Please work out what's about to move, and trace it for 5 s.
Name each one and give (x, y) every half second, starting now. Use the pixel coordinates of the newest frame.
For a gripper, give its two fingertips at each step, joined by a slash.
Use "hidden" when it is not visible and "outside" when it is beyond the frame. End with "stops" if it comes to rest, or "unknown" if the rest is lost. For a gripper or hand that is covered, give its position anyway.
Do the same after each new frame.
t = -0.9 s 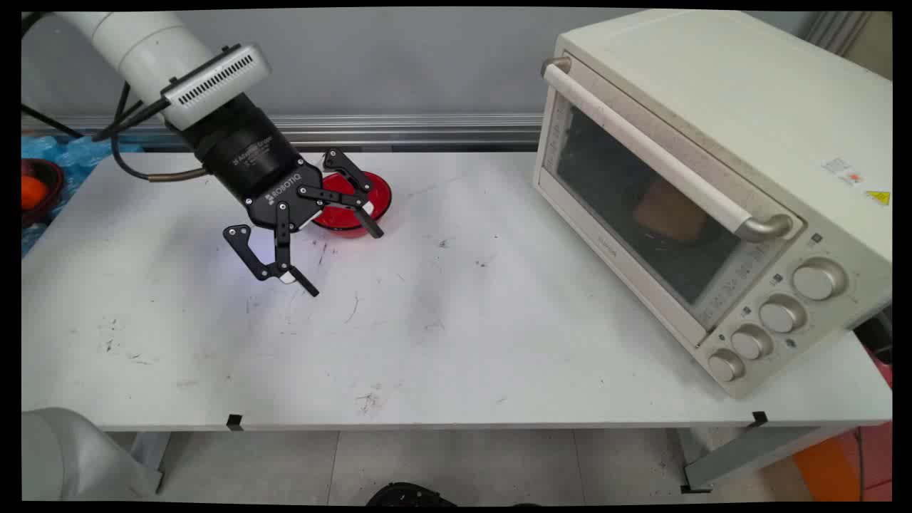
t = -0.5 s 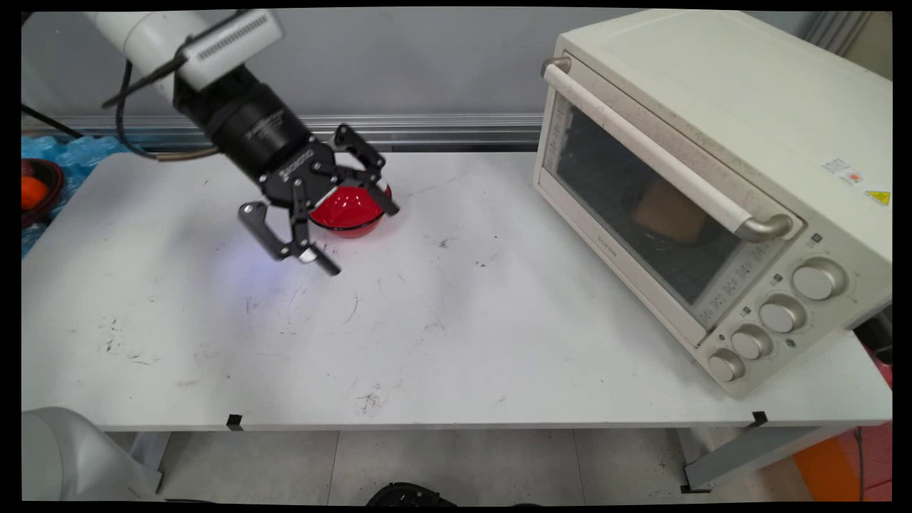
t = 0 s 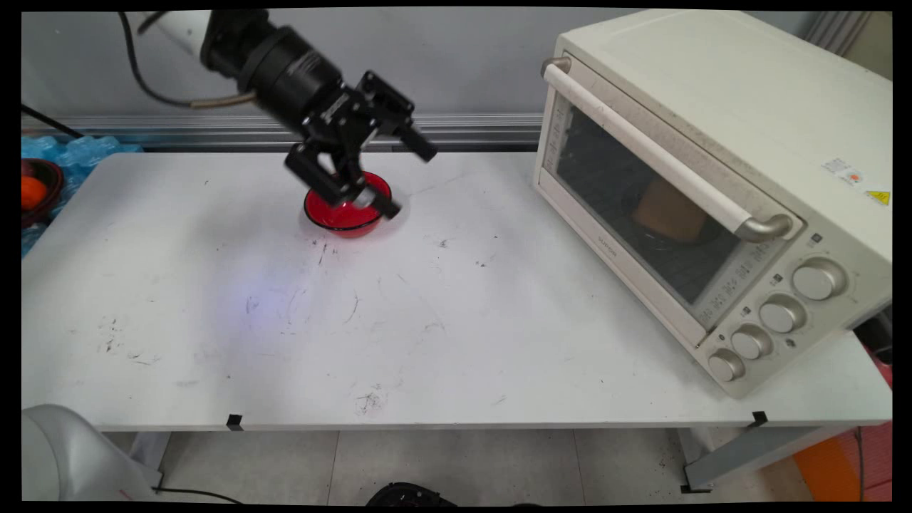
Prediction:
black two-finger gripper: (395, 214)/(432, 155) (467, 155)/(477, 105) (531, 112)/(518, 66) (580, 88)/(556, 49) (610, 79)/(583, 48) (622, 85)/(594, 59) (624, 88)/(597, 66) (633, 108)/(604, 84) (643, 126)/(612, 100) (648, 136)/(616, 111) (645, 141)/(613, 115)

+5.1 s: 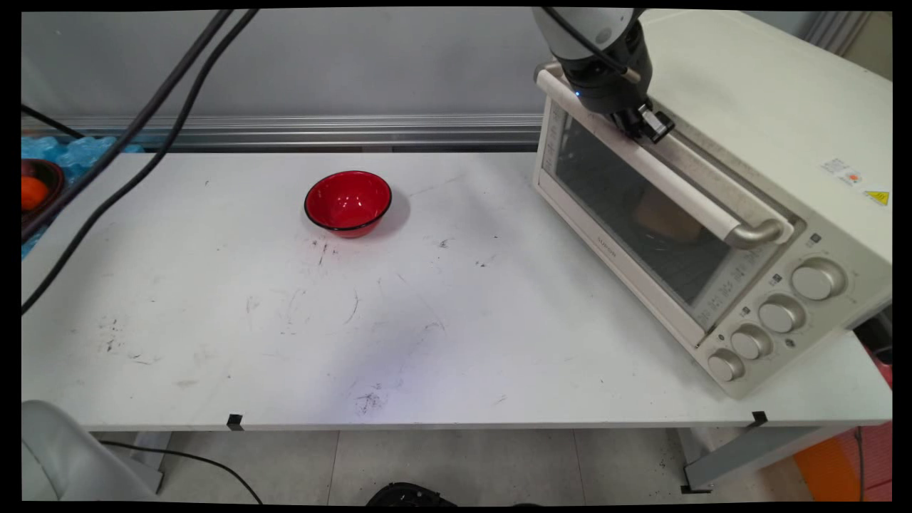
toaster oven door: (643, 200) (636, 204) (627, 211) (623, 214) (617, 218) (609, 223) (600, 230) (588, 240) (579, 251) (574, 260) (570, 269)
black two-finger gripper: (644, 141)/(613, 115) (629, 153)/(599, 126) (611, 168)/(581, 140) (605, 174)/(575, 145) (594, 184)/(564, 154) (582, 199)/(554, 169) (569, 214)/(540, 183) (550, 232)/(523, 201) (536, 249)/(509, 217) (525, 263)/(499, 230) (513, 278)/(489, 244)

